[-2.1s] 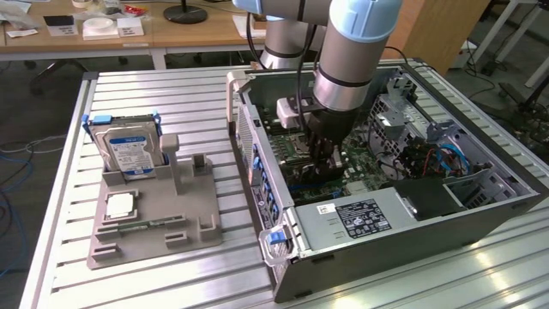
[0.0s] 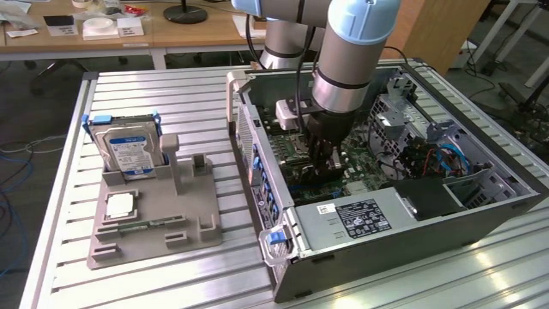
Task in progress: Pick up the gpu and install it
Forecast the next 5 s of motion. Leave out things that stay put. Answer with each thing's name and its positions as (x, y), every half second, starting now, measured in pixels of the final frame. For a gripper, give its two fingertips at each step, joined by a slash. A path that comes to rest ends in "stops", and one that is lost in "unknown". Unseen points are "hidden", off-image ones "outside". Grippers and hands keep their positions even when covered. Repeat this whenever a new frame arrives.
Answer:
gripper: (312, 171)/(315, 178) (311, 171)/(314, 178) (311, 171)/(314, 178) (310, 172)/(313, 178) (310, 172)/(313, 178) (310, 172)/(313, 178) (310, 170)/(314, 180) (308, 166)/(316, 183) (307, 162)/(317, 186) stops

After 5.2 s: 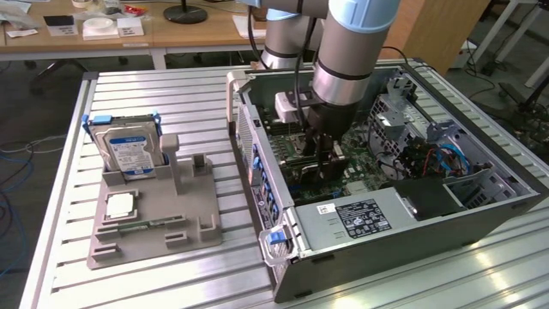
gripper: (309, 157)/(319, 180) (310, 152)/(321, 175) (311, 146)/(323, 170) (313, 141)/(325, 165) (314, 137)/(326, 161) (314, 135)/(327, 160) stops

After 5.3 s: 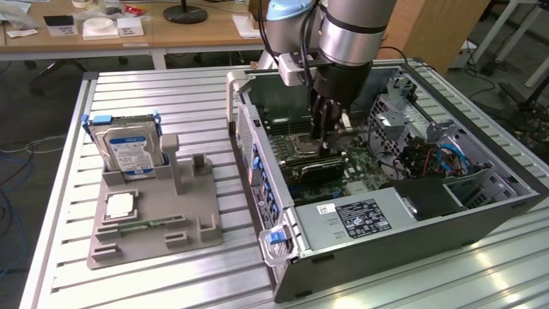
gripper: (315, 138)/(323, 154) (316, 142)/(320, 151) (318, 146)/(319, 147) stops

